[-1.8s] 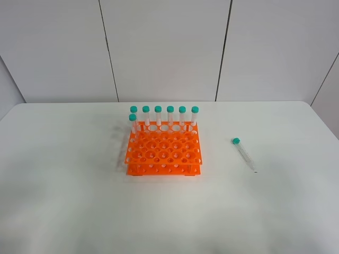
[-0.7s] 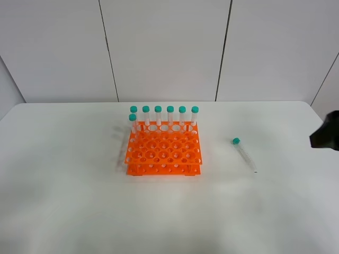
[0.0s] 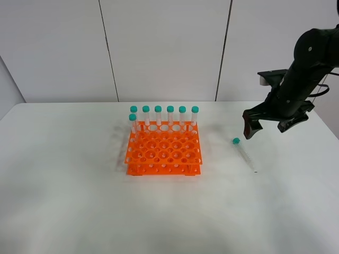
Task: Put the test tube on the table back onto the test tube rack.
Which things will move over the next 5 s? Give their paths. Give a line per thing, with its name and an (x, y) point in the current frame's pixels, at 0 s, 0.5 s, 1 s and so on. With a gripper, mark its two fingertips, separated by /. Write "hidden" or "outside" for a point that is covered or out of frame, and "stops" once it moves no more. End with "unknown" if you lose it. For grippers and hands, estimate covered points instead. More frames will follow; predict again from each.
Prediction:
clear test tube with green cap: (244, 153) (244, 153) (244, 153) (244, 153) (244, 153) (245, 154) (255, 136) (278, 135) (252, 138) (207, 129) (192, 129)
right gripper: (247, 138)/(281, 132) (237, 152)/(266, 144) (234, 160)/(262, 153) (236, 162)/(259, 156) (238, 163)/(257, 158) (243, 162)/(253, 159) (255, 144)/(262, 142) (278, 146)/(285, 143) (253, 149)/(261, 155) (208, 139)/(222, 152) (194, 139)/(212, 153)

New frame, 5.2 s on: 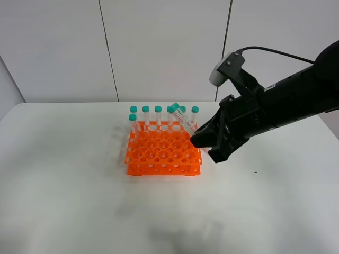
clear test tube with green cap: (190, 130) (173, 130) stops
left gripper: outside (86, 87)/(73, 97) (116, 90)/(102, 100) (146, 94)/(130, 103) (175, 97)/(159, 106) (171, 99)/(161, 104) stops
right gripper: (192, 141)/(211, 155) (174, 141)/(191, 159) (174, 139)/(189, 156) (173, 138)/(186, 153) (173, 137)/(184, 149) (173, 137)/(184, 149) (168, 140)/(185, 150) (166, 139)/(200, 146) (226, 104)/(251, 102) (262, 116)/(300, 113) (294, 147)/(332, 145)

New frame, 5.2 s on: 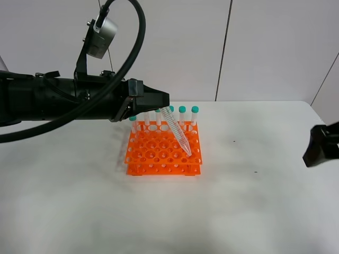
clear test tube with green cap: (174, 128) (174, 128) (174, 128) (176, 118) (165, 108) (151, 95) (144, 88) (158, 105) (150, 104) (145, 107) (145, 114)
left gripper: (168, 99)/(164, 103) (168, 99)/(164, 103) (168, 99)/(164, 103) (168, 88)/(162, 92) (157, 77)/(152, 81) (150, 81)/(146, 74) (149, 89)/(144, 75) (167, 102)/(156, 94) (158, 99)/(147, 93) (152, 100)/(141, 95) (153, 107)/(141, 102)

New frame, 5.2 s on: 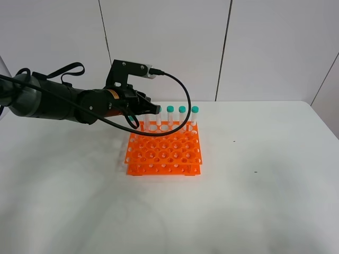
clear test tube with green cap: (146, 117) (146, 117) (145, 121) (145, 129) (144, 130) (143, 132) stops
left gripper: (153, 110)/(141, 105) (153, 109)/(141, 105) (151, 113)/(140, 109) (151, 123)/(140, 119) (151, 123)/(139, 120) (150, 126)/(138, 122) (147, 121)/(133, 118) (139, 105)/(124, 104) (132, 89)/(115, 89) (103, 103)/(82, 103) (66, 126)/(40, 126)

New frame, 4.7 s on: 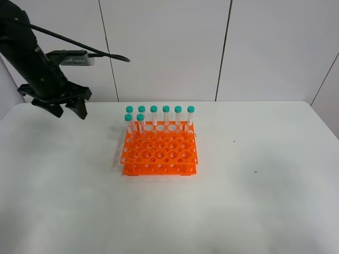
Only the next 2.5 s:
left gripper: (84, 118)/(59, 116) (52, 133)/(24, 134) (20, 165)/(0, 166) outside outside outside

